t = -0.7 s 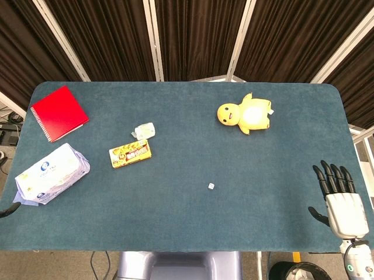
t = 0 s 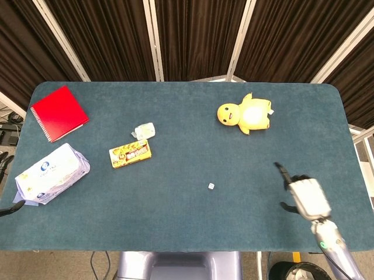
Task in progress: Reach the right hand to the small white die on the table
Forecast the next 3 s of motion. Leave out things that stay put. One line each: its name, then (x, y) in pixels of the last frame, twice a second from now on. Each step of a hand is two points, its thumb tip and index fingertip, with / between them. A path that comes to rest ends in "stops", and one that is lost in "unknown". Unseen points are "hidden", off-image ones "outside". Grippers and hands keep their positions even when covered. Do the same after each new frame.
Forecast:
left robot hand: (25, 201)/(13, 156) (26, 200)/(18, 156) (28, 199)/(20, 156) (30, 199)/(23, 156) stops
right robot hand: (280, 203)/(275, 163) (239, 206)/(224, 180) (231, 208)/(215, 184) (227, 209)/(210, 185) (225, 210)/(208, 186) (226, 215)/(208, 192) (228, 222)/(208, 199)

